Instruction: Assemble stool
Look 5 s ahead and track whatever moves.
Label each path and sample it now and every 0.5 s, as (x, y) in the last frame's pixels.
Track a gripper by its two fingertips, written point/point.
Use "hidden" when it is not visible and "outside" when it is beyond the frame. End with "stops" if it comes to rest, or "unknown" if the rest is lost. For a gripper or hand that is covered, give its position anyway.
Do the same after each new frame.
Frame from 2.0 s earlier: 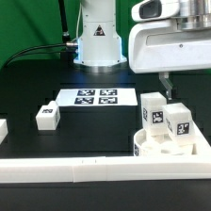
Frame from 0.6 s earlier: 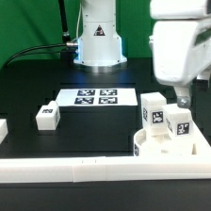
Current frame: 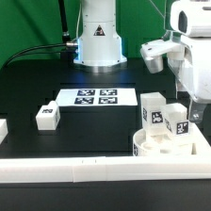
gripper: (193, 119)/(184, 103) (195, 118)/(182, 103) (197, 104)/(184, 91) (198, 113)/(173, 100) (199, 117)/(174, 103) (198, 105)/(174, 92) (196, 111)/(174, 97) (191, 121)/(170, 105) (186, 116)/(177, 109) (183, 116)/(180, 108) (177, 114)/(187, 109)

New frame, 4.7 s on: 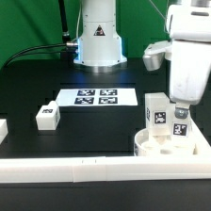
round white stool seat: (164, 145) (164, 145) (164, 145) (164, 145) (164, 145) (164, 145) (162, 142) (159, 137) (153, 138) stops
white tagged stool leg: (158, 116) (158, 117) (159, 117) (159, 117) (159, 116) (157, 116) (158, 112) (160, 106) (153, 111) stops
white tagged stool leg: (180, 127) (182, 126) (184, 127) (185, 127) (186, 127) (190, 126) (191, 125) (188, 124) (176, 123) (174, 123) (174, 123)
gripper: (181, 115)/(184, 108) (176, 114)/(189, 109) (174, 112)/(193, 110) (176, 110)/(198, 112) (179, 109)/(199, 112) (187, 107)/(200, 113) (195, 106)/(201, 113) (202, 105)/(199, 111) (203, 95)/(202, 106) (197, 70)/(201, 77) (167, 77)/(179, 83)

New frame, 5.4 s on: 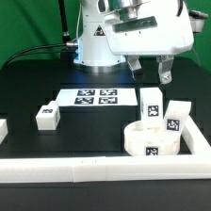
gripper: (141, 80)/(162, 82) (125, 81)/(161, 80) (116, 84)/(154, 79) (61, 93)/(96, 89) (58, 94)/(92, 90) (21, 102)/(54, 101) (24, 107)/(56, 106) (29, 108)/(60, 106) (25, 110)/(55, 108) (30, 108)/(60, 106) (34, 111)/(65, 111)

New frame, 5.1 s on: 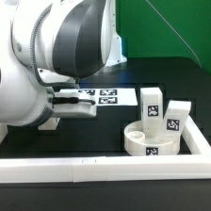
white tagged stool leg: (48, 116) (49, 116) (52, 111) (60, 91) (59, 91) (67, 93) (79, 96) (103, 97) (124, 99) (135, 102) (154, 100)
gripper: (36, 113)/(67, 113) (35, 119)/(64, 119) (41, 119)/(56, 119) (51, 91)/(68, 92) (50, 95)/(67, 95) (54, 97)/(72, 97) (77, 89)/(98, 89) (90, 89)/(111, 89) (109, 91)/(130, 90) (124, 93)/(145, 92) (143, 88)/(165, 87)

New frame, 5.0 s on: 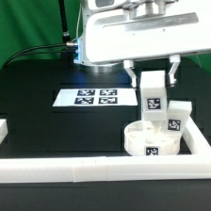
white tagged stool leg: (152, 111) (152, 111) (152, 111) (152, 111) (152, 111) (152, 111) (152, 111) (153, 111) (156, 113) stops
white tagged stool leg: (154, 100) (146, 101) (156, 99) (140, 99) (139, 101) (139, 105) (138, 109) (138, 113) (140, 115) stops
gripper: (143, 88)/(165, 87) (136, 89)/(158, 88) (145, 87)/(166, 86) (127, 85)/(148, 86) (129, 90)/(150, 90) (130, 94)/(151, 94) (129, 96)/(150, 96) (127, 103)/(147, 104) (127, 105)/(155, 106) (122, 90)/(162, 90) (123, 86)/(164, 85)

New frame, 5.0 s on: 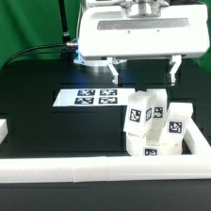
round white stool seat: (154, 141) (154, 141) (154, 141) (154, 141) (154, 141) (154, 141) (154, 141) (153, 142) (156, 143) (163, 146) (163, 146)
white tagged stool leg: (156, 113) (156, 113) (156, 113) (156, 113) (156, 113) (156, 113) (156, 113) (155, 113) (158, 114) (166, 117) (166, 117)
white tagged stool leg: (176, 125) (176, 125) (176, 125) (176, 125) (176, 125) (176, 125) (176, 125) (175, 125) (179, 126) (185, 131) (186, 131)
white tagged stool leg: (139, 115) (139, 115) (139, 115) (139, 115) (139, 115) (139, 115) (139, 115) (137, 116) (142, 117) (150, 120) (151, 121)
gripper: (123, 86)/(164, 85) (117, 89)/(156, 87) (111, 89)/(148, 88) (114, 86)/(142, 90) (117, 94)/(144, 100) (117, 104)/(148, 111) (126, 103)/(156, 110) (127, 106)/(143, 109) (132, 107)/(142, 111) (142, 108)/(144, 114) (149, 108)/(141, 114)

